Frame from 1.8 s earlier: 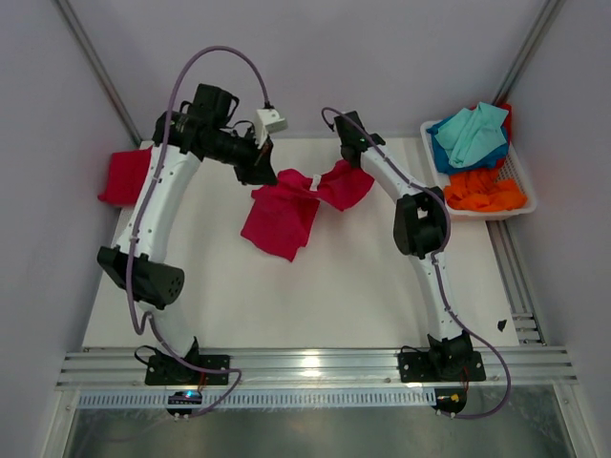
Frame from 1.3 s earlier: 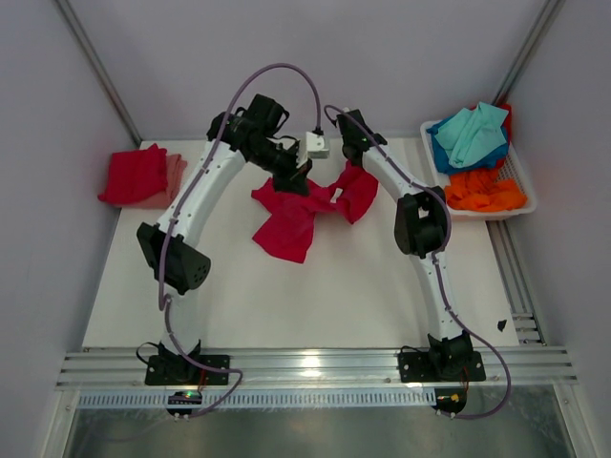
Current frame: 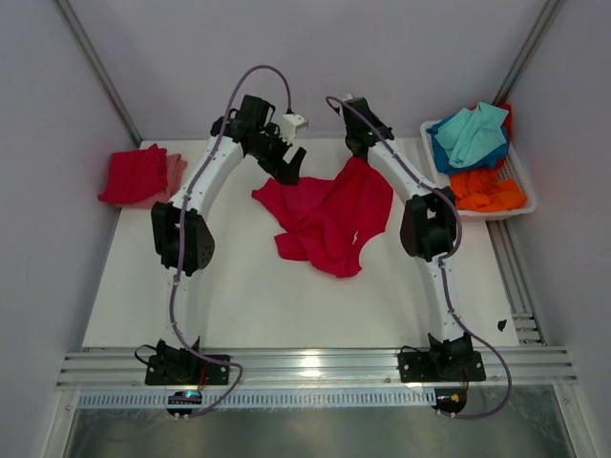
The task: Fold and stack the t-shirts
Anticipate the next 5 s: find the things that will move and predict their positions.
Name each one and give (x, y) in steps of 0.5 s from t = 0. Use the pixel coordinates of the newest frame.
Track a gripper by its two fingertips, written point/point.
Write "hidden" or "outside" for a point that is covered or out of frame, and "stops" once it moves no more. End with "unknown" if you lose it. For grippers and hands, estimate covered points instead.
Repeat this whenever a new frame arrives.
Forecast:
crimson t-shirt: (332, 217) (342, 210) (351, 202) (355, 199) (355, 199) (355, 199) (355, 199) (344, 194) (331, 174) (322, 154) (317, 129)
robot's left gripper: (280, 166)/(299, 183) (274, 176)/(291, 194) (267, 182)/(283, 202) (264, 184)/(276, 207) (266, 191)/(275, 213) (273, 191)/(281, 207) (277, 201)/(278, 201) (264, 153)/(264, 153) (225, 116)/(225, 116) (206, 90)/(206, 90) (174, 75)/(174, 75)
robot's right gripper: (390, 131)/(390, 131) (410, 90)/(410, 90) (414, 86)/(414, 86) (416, 88)/(416, 88) (414, 92)/(414, 92) (415, 93)/(415, 93) (415, 93)/(415, 93) (414, 92)/(414, 92) (426, 71)/(426, 71) (441, 57)/(441, 57) (489, 40)/(489, 40)

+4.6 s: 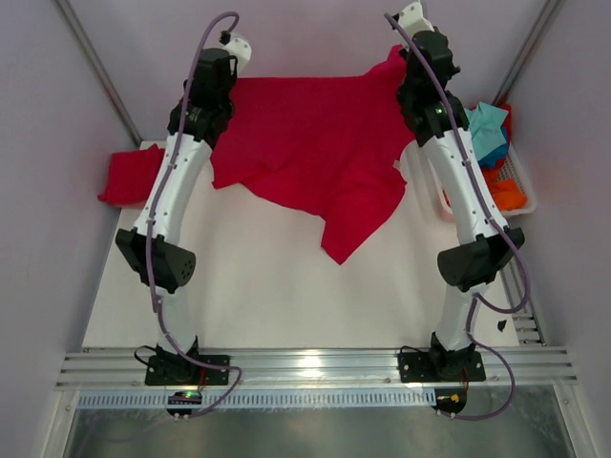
crimson t-shirt: (320, 148) (319, 134) (368, 176) (482, 254) (514, 276) (479, 243) (468, 228) (457, 213) (446, 199) (446, 199) (448, 203)
robot's left gripper: (198, 84)/(198, 84) (172, 79)/(173, 79) (153, 136)/(153, 137) (119, 200)/(119, 200) (184, 197)/(215, 221) (250, 200)/(268, 217) (324, 232)/(335, 257) (355, 234)/(364, 262) (368, 211)/(379, 233) (388, 223)/(386, 241) (387, 206)/(385, 220)
robot's right gripper: (451, 51)/(451, 51) (494, 49)/(494, 49) (532, 98)/(532, 98) outside (550, 163)/(550, 163) (510, 90)/(510, 90) (477, 49)/(477, 49) (493, 46)/(493, 46) (504, 54)/(504, 54) (506, 55)/(506, 55) (511, 72)/(511, 72)

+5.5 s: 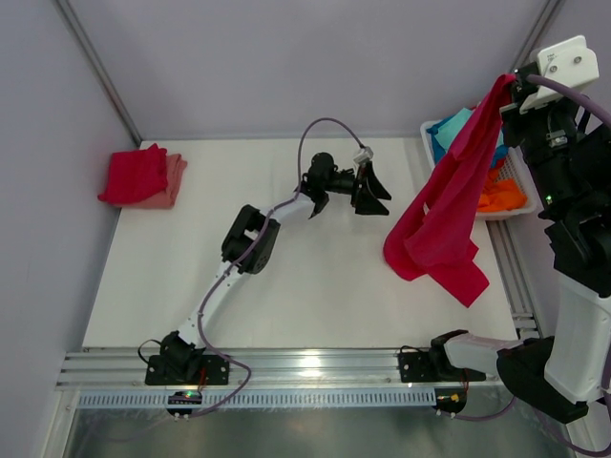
crimson t-shirt: (449, 208) (448, 209) (444, 213) (441, 216) (439, 217) (439, 218) (440, 217) (441, 216) (440, 217) (435, 218) (373, 195)
robot's left gripper: (392, 199)/(389, 213) (420, 234)/(417, 241) (370, 198)/(370, 198) (349, 175)/(355, 183) (395, 213)/(399, 226) (415, 237)/(415, 237) (385, 258)/(387, 268) (390, 252)/(392, 267) (404, 244)/(407, 259) (390, 246)/(390, 247) (299, 172)/(300, 173)
robot's right gripper: (511, 77)/(511, 77) (508, 75)/(508, 75) (497, 87)/(497, 87) (486, 89)/(486, 89) (477, 94)/(477, 94) (472, 98)/(472, 98) (483, 93)/(483, 93) (484, 93)/(484, 93) (484, 94)/(484, 94) (477, 102)/(477, 102) (468, 125)/(468, 125)

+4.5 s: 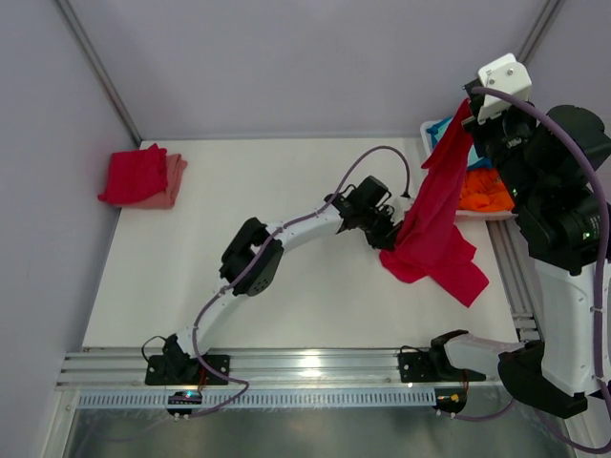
crimson t-shirt: (438, 219) (376, 196) (317, 174) (314, 194) (318, 221) (318, 237) stops
robot's left gripper: (393, 248)/(393, 248) (305, 176)/(305, 176) (246, 135)/(246, 135) (250, 220)/(251, 222) (266, 235)/(281, 259) (256, 206)/(278, 222) (269, 243)/(286, 250) (275, 231)/(291, 240) (277, 230)/(291, 238) (274, 236)/(289, 245) (282, 245)/(282, 245)
robot's right gripper: (478, 101)/(478, 101) (469, 123)/(469, 123) (438, 167)/(438, 167) (439, 170)/(439, 170) (434, 165)/(434, 165) (436, 164)/(436, 164) (430, 168)/(430, 168) (427, 174)/(427, 174) stops

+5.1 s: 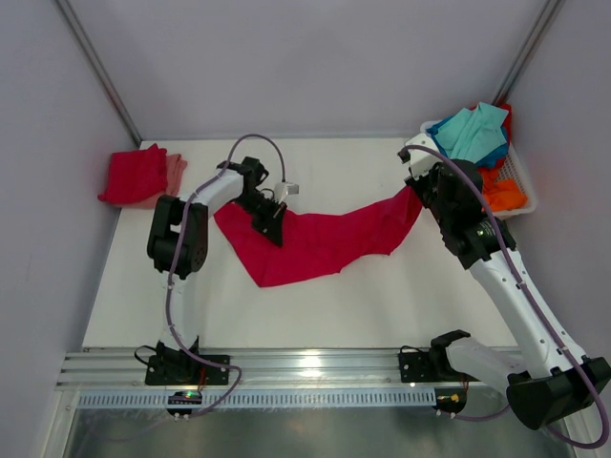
crimson t-shirt: (316, 239) (317, 232) (315, 211) (310, 183) (324, 175) (355, 215) (362, 283) (342, 265) (326, 226) (321, 218) (317, 213)
robot's left gripper: (282, 246)/(282, 246) (269, 218)/(270, 218) (230, 154)/(230, 155) (179, 126)/(179, 126) (145, 109)/(146, 109) (113, 141)/(114, 141) (136, 189)/(137, 189) (189, 168)/(189, 168) (220, 155)/(221, 155) (234, 147)/(234, 148) (225, 136)/(225, 136)
robot's right gripper: (426, 174)/(426, 174) (428, 171)/(428, 171) (442, 140)/(442, 140) (464, 117)/(464, 117) (511, 82)/(511, 82) outside (597, 205)/(597, 205) (473, 133)/(473, 133) (419, 120)/(419, 120) (390, 108)/(390, 108) (390, 106)/(390, 106)

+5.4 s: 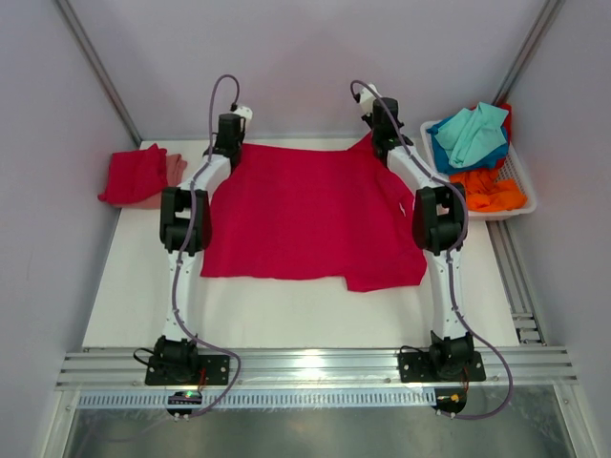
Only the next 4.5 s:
crimson t-shirt: (315, 213) (314, 213) (313, 211) (311, 209) (312, 209) (313, 210) (314, 219) (314, 228) stops
robot's left gripper: (224, 144)/(224, 144) (226, 144)/(227, 144) (222, 146)/(222, 146) (217, 152)/(217, 152) (215, 149)/(215, 149) (215, 144)/(216, 144) (222, 163)/(222, 164) (222, 185)/(223, 185) (214, 191)/(220, 194) (209, 191)/(233, 204)
robot's right gripper: (389, 118)/(389, 118) (389, 118)/(389, 118) (394, 113)/(394, 113) (394, 114)/(394, 114) (398, 118)/(398, 118) (405, 123)/(405, 123) (405, 160)/(405, 160) (405, 188)/(405, 188) (402, 222)/(419, 200) (401, 211)/(423, 187)

